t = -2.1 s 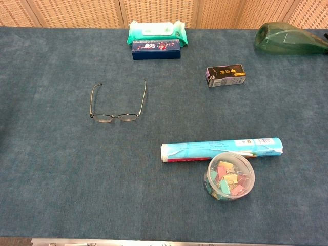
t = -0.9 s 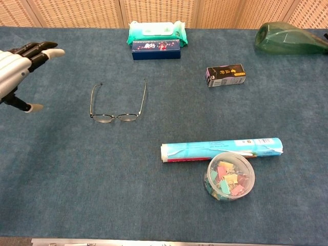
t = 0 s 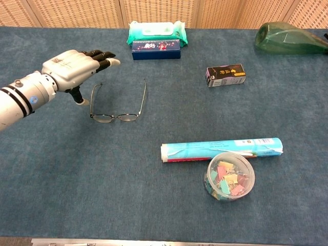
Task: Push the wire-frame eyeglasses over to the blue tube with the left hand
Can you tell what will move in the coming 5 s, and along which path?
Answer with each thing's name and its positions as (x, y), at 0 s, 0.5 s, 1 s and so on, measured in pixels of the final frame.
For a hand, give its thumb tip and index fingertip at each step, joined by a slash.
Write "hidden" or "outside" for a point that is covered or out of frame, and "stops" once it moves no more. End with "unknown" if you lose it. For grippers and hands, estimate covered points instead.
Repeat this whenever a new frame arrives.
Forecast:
wire-frame eyeglasses: (117, 108) (117, 108) (117, 108) (116, 112) (115, 118) (111, 120) (111, 120) (111, 120) (111, 120) (113, 121) (116, 122)
left robot hand: (89, 104)/(120, 63) (102, 109)/(132, 72) (104, 114)/(134, 77) (104, 120)/(134, 81) (103, 127)/(133, 85) (94, 127)/(123, 82) (65, 116)/(90, 64) (47, 108)/(68, 57) (57, 99)/(76, 57) (79, 102)/(100, 65) (99, 110)/(121, 75)

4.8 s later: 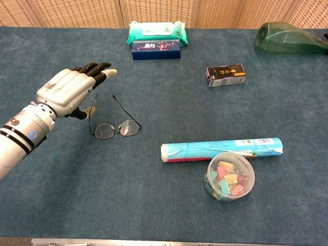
wire-frame eyeglasses: (115, 122) (117, 123) (117, 123) (117, 122) (117, 122) (122, 120) (125, 122) stops
left robot hand: (94, 108)/(117, 72) (106, 113)/(128, 79) (103, 109)/(125, 77) (103, 108)/(125, 78) (109, 113)/(132, 84) (114, 116)/(136, 88) (113, 118)/(135, 90) (107, 114)/(128, 86) (94, 99)/(113, 66) (89, 93)/(106, 45) (105, 98)/(121, 45)

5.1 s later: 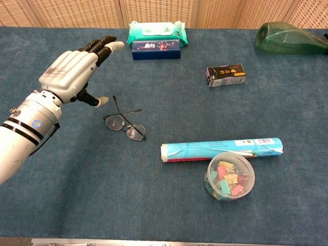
wire-frame eyeglasses: (126, 122) (126, 122) (126, 122) (126, 122) (126, 122) (126, 123) (129, 126) (133, 130) (135, 132) stops
left robot hand: (108, 99)/(124, 45) (109, 101)/(122, 49) (110, 105)/(123, 54) (108, 91)/(121, 32) (115, 104)/(130, 45) (115, 105)/(127, 49) (116, 110)/(129, 57) (119, 117)/(132, 65) (119, 121)/(133, 72) (119, 121)/(133, 70) (119, 115)/(133, 57)

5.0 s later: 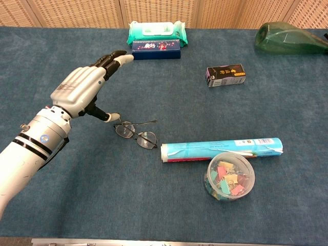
left robot hand: (119, 115)/(133, 57) (130, 119)/(145, 65) (136, 121)/(151, 67) (140, 127)/(154, 73) (141, 131)/(154, 79) (141, 135)/(155, 84) (141, 136)/(154, 86) (137, 134)/(151, 83) (131, 131)/(144, 81) (130, 131)/(142, 83) (114, 126)/(129, 74)

